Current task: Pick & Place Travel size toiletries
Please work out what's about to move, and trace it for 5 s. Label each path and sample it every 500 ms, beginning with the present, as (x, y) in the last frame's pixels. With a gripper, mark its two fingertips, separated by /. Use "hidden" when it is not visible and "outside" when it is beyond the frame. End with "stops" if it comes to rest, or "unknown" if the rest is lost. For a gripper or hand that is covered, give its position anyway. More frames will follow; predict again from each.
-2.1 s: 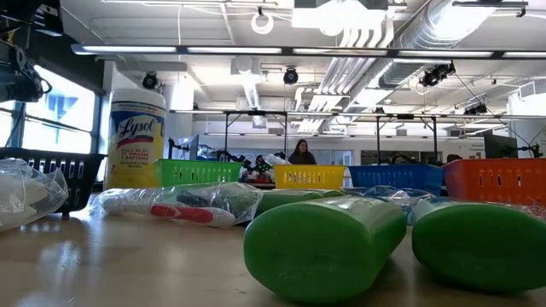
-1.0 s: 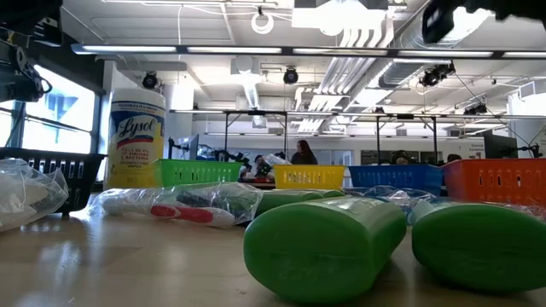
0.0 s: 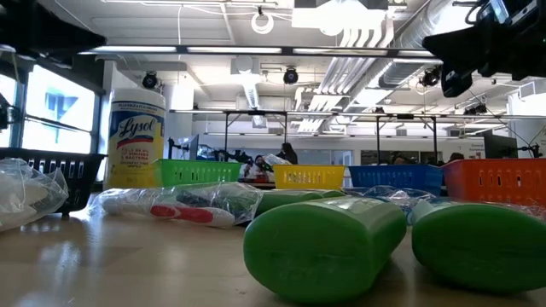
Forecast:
robot's left gripper: (105, 39)/(105, 39) (115, 84)/(115, 84) (121, 60)/(121, 60) (157, 11)/(157, 11) (151, 52)/(135, 38) (66, 60)/outside (13, 169)/outside outside outside outside outside
robot's right gripper: (423, 43)/(423, 43) (421, 51)/(421, 51) (421, 58)/(421, 58) (422, 57)/(422, 57) (422, 64)/(422, 64) (422, 63)/(422, 63) (422, 65)/(422, 65) (422, 65)/(422, 65) (422, 65)/(422, 65) (425, 61)/(425, 61) (427, 54)/(427, 54)

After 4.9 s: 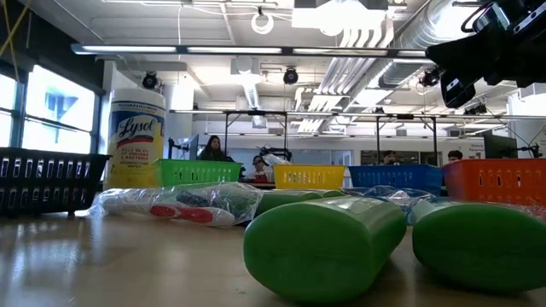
white vanity pack in clear bag: hidden (160, 43) (234, 47) (311, 87) (389, 128) (385, 145) (382, 156) (383, 157) (386, 161) (387, 167) (387, 168)
robot's left gripper: outside (163, 8)/(163, 8) (242, 17)/(242, 17) (355, 37)/(355, 37) (390, 103)/(390, 103) (390, 129)/(390, 129) (387, 134)/(391, 129) (386, 136)/(396, 123) (392, 142)/(399, 134) (391, 127)/(400, 130) (367, 54)/(367, 48)
robot's right gripper: (427, 54)/(427, 54) (424, 61)/(424, 61) (423, 54)/(423, 54) (442, 29)/(442, 29) (443, 24)/(443, 24) stops

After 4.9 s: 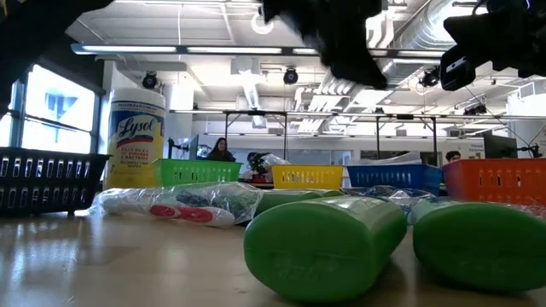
blue toiletry in clear bag: (389, 201) (389, 201) (389, 201) (389, 201) (389, 201) (389, 201) (389, 201) (389, 201) (389, 201) (391, 201) (395, 187)
robot's left gripper: (383, 86)/(385, 79) outside outside (149, 54)/(149, 54) (140, 96)/(140, 96) (137, 105)/(137, 105) (137, 106)/(137, 106) (134, 113)/(134, 113) stops
robot's right gripper: (446, 25)/(445, 25) (444, 29)/(444, 29) (444, 35)/(444, 35) (433, 43)/(433, 43) (429, 43)/(429, 43) (381, 77)/(381, 77) (349, 132)/(347, 133) (364, 169)/(346, 169) (365, 192)/(350, 190) (359, 196)/(345, 195) (350, 195)/(350, 195)

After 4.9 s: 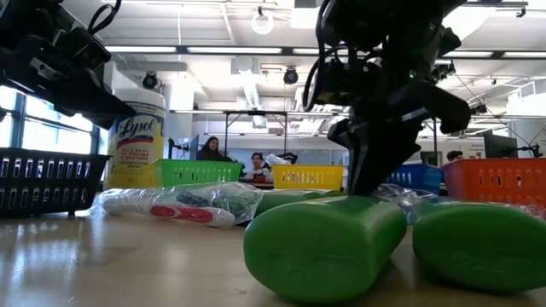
blue toiletry in clear bag: (392, 201) (411, 131) (430, 61) (450, 14) (475, 59) (494, 111) (502, 158) hidden hidden hidden hidden
robot's right gripper: (354, 201)/(352, 201) (322, 99)/(322, 99) outside outside (458, 15)/(458, 15) (457, 88)/(457, 88) (472, 142)/(472, 142) (481, 157)/(477, 159) (450, 88)/(432, 105) outside (417, 21)/(417, 21)

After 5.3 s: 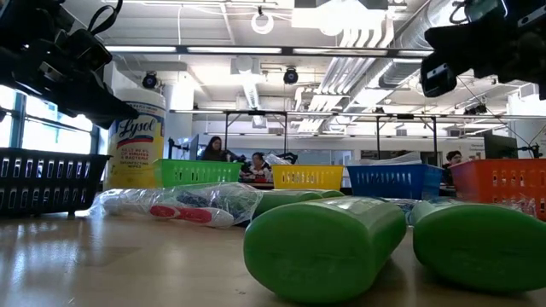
red and white toothbrush in clear bag: (175, 206) (175, 206) (175, 206) (175, 206) (175, 206) (175, 206) (174, 178) (172, 133) (170, 88) (148, 54) (129, 27)
black plastic basket: (41, 182) (41, 182) (41, 182) (41, 182) (41, 182) (41, 182) (34, 181) (23, 181) (11, 181) (7, 181) (7, 181)
robot's left gripper: (137, 116)/(137, 116) (139, 117)/(139, 117) (139, 117)/(139, 117) (144, 98)/(144, 98) (164, 94)/(155, 83) (180, 145)/(154, 142) (170, 211)/(143, 217) (164, 224)/(141, 231) (163, 171)/(154, 172) outside (133, 16)/(129, 14)
robot's right gripper: (426, 35)/(426, 35) (420, 49)/(420, 49) (417, 75)/(417, 76) stops

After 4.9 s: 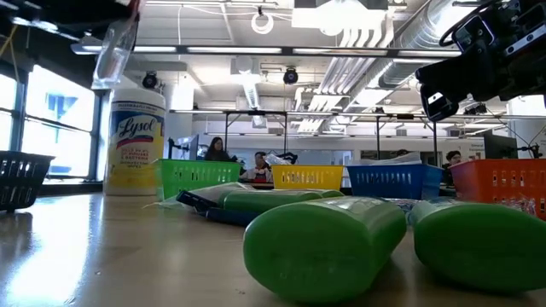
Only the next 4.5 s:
red and white toothbrush in clear bag: (121, 32) (160, 7) (216, 57) (261, 115) (298, 162) (297, 168) stops
robot's left gripper: (136, 12)/(133, 10) outside (265, 71)/(264, 73) (286, 136)/(284, 137) (296, 159)/(293, 160) (301, 164)/(296, 168) (303, 141)/(291, 154) (238, 61)/(233, 64) (163, 25)/(163, 25) (156, 74)/(156, 74)
robot's right gripper: (417, 75)/(417, 75) (416, 72)/(416, 72) (415, 61)/(415, 61) (416, 64)/(416, 64) (416, 64)/(416, 64) (416, 64)/(416, 64) (416, 64)/(416, 64) (416, 68)/(416, 68) (416, 64)/(416, 65) (411, 64)/(411, 64)

